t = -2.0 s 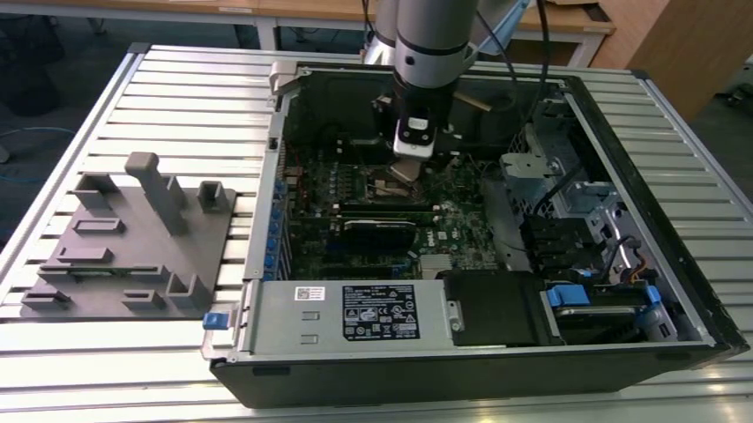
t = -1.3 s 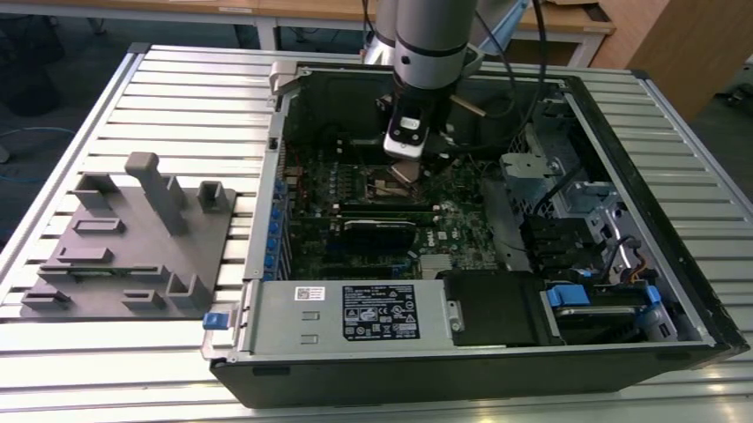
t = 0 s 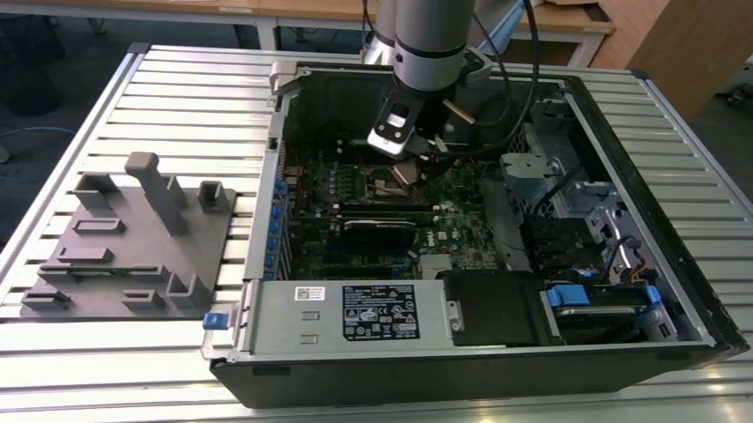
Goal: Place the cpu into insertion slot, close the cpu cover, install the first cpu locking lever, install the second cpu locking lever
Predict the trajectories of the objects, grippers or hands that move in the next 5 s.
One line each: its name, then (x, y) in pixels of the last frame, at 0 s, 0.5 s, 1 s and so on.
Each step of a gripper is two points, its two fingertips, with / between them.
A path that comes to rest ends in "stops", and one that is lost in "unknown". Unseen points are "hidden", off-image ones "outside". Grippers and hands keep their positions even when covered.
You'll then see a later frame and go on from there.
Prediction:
gripper: (420, 190)/(404, 171) (420, 190)/(404, 171) (419, 191)/(406, 171) (419, 192)/(407, 171) (418, 193)/(409, 172) (417, 194)/(411, 172) (417, 195)/(412, 173) (415, 195)/(410, 173) (410, 196)/(405, 173) stops

